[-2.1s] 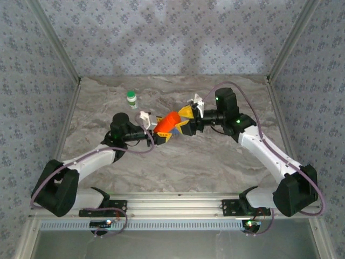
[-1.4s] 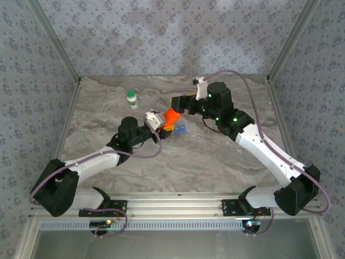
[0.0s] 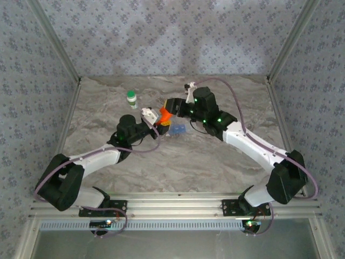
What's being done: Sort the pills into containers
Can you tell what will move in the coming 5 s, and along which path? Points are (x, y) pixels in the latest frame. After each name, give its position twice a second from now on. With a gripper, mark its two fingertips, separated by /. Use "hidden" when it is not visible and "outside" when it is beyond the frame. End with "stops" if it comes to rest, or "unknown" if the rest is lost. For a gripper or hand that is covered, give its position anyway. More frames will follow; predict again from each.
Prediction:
orange pill bottle: (164, 117) (162, 123) (162, 124) (160, 115) (160, 113) (161, 114) (162, 115) (162, 119) (162, 124) (163, 128) (164, 128)
orange bottle cap: (167, 111) (169, 115) (170, 116) (166, 108) (164, 105) (164, 106) (164, 108) (167, 111) (169, 116) (171, 121) (172, 122)
robot's left gripper: (164, 113)/(170, 120) (165, 121)/(168, 131) (166, 123)/(169, 132) (162, 116)/(167, 124) (159, 111)/(167, 118) (158, 112)/(166, 118) (159, 112)/(167, 118) (162, 116)/(167, 124) (166, 124)/(168, 134) (170, 128)/(171, 139) (170, 128)/(171, 138)
robot's right gripper: (166, 104)/(173, 105) (165, 119)/(168, 113) (166, 125)/(169, 115) (170, 118)/(178, 107) (164, 91)/(178, 91) (161, 97)/(175, 100) (160, 100)/(168, 102) (161, 107)/(167, 105) (162, 123)/(163, 114) (166, 131)/(165, 119) (168, 134)/(166, 117)

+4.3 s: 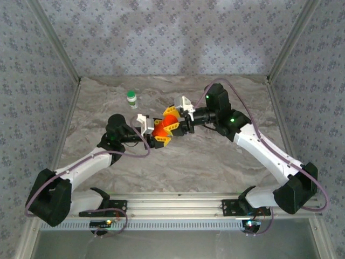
orange pill bottle: (163, 127) (164, 128) (164, 124) (166, 118) (167, 116) (165, 116) (165, 116) (165, 116) (165, 116) (165, 117) (167, 120)
orange bottle cap: (170, 121) (171, 122) (171, 117) (172, 110) (171, 108) (168, 108) (168, 109) (167, 109) (168, 109) (169, 110) (173, 112)
robot's left gripper: (169, 127)/(170, 137) (170, 128)/(171, 139) (169, 125)/(171, 135) (165, 115)/(170, 124) (164, 114)/(171, 122) (164, 113)/(170, 120) (163, 113)/(170, 120) (163, 112)/(170, 119) (163, 112)/(170, 119) (163, 112)/(171, 119) (167, 115)/(172, 123)
robot's right gripper: (164, 129)/(164, 118) (167, 133)/(165, 119) (170, 130)/(171, 111) (177, 96)/(191, 92) (166, 95)/(181, 98) (165, 99)/(180, 101) (164, 100)/(176, 103) (164, 99)/(175, 102) (163, 99)/(173, 102) (165, 100)/(173, 102) (168, 104)/(173, 103)

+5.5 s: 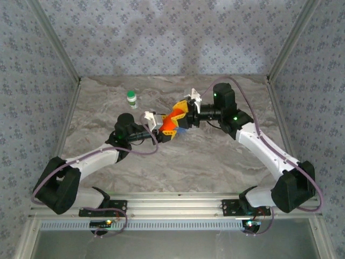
orange pill bottle: (169, 124) (167, 119) (165, 119) (165, 129) (165, 127) (164, 128) (164, 129) (165, 129) stops
orange bottle cap: (178, 113) (188, 106) (201, 105) (211, 120) (210, 121) (209, 122) (209, 123) (208, 124) stops
robot's left gripper: (172, 121)/(176, 130) (171, 123)/(175, 133) (161, 120)/(167, 127) (159, 131)/(165, 138) (157, 129)/(163, 136) (155, 129)/(160, 137) (154, 129)/(159, 137) (157, 130)/(161, 138) (156, 129)/(160, 137) (155, 126)/(157, 135) (156, 125)/(158, 134)
robot's right gripper: (172, 118)/(174, 109) (178, 114)/(178, 103) (196, 105)/(204, 101) (202, 121)/(210, 118) (201, 121)/(209, 119) (200, 122)/(208, 121) (199, 123)/(207, 122) (199, 125)/(206, 123) stops

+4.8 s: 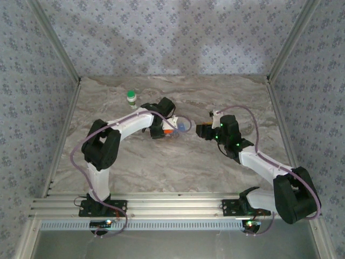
robot's left gripper: (156, 126)/(158, 135) (156, 125)/(157, 134) (157, 122)/(157, 131) (156, 122)/(157, 131) (156, 120)/(158, 130) (155, 123)/(156, 132) (155, 119)/(156, 128) stops

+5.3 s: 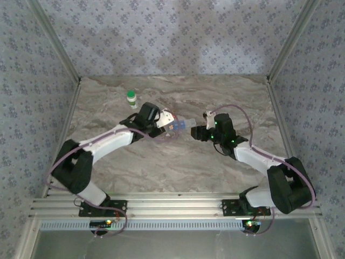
orange pill bottle: (168, 120) (163, 118) (163, 122) (165, 128) (167, 134) (165, 130) (164, 126) (168, 126) (172, 125) (173, 124) (169, 123)
orange bottle cap: (201, 128) (186, 109) (174, 108) (171, 116) (174, 126) (172, 121) (169, 119) (174, 120) (180, 120) (181, 118) (176, 117)
robot's left gripper: (157, 119)/(162, 127) (160, 113)/(167, 121) (168, 120)/(173, 130) (171, 125)/(175, 135) (171, 131)/(174, 142) (167, 128)/(171, 138) (162, 123)/(168, 131) (164, 116)/(171, 125) (169, 118)/(175, 128) (175, 121)/(179, 132) (169, 120)/(173, 130)
robot's right gripper: (191, 129)/(199, 128) (177, 108)/(183, 103) (163, 111)/(168, 103) (164, 122)/(167, 113) (169, 134)/(167, 124) (166, 126)/(167, 119) (163, 113)/(169, 115) (166, 106)/(173, 108) (168, 105)/(177, 107) (177, 97)/(186, 100) (182, 109)/(186, 97)

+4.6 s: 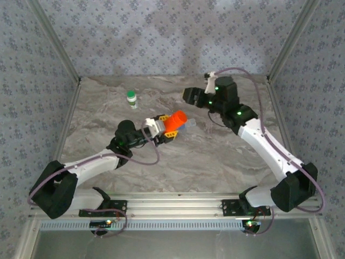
orange pill bottle: (172, 123) (168, 124) (169, 128) (168, 131) (167, 132) (170, 135) (171, 134) (176, 135) (175, 133) (174, 135) (172, 136)
orange bottle cap: (180, 117) (175, 117) (177, 124) (176, 127) (175, 130) (177, 131) (179, 130) (184, 131) (183, 129) (182, 132) (181, 133)
robot's left gripper: (173, 120)/(177, 130) (169, 121)/(173, 131) (170, 126)/(173, 137) (170, 128)/(172, 139) (170, 129)/(172, 140) (172, 134)/(175, 144) (170, 131)/(174, 141) (176, 132)/(179, 143) (174, 129)/(177, 140) (175, 131)/(177, 142) (175, 132)/(177, 143)
robot's right gripper: (183, 92)/(193, 94) (181, 117)/(182, 104) (180, 135)/(173, 117) (182, 134)/(175, 120) (179, 133)/(175, 123) (178, 139)/(179, 131) (177, 131)/(182, 130) (181, 112)/(189, 115) (190, 114)/(198, 101) (186, 141)/(180, 123) (184, 138)/(180, 127)

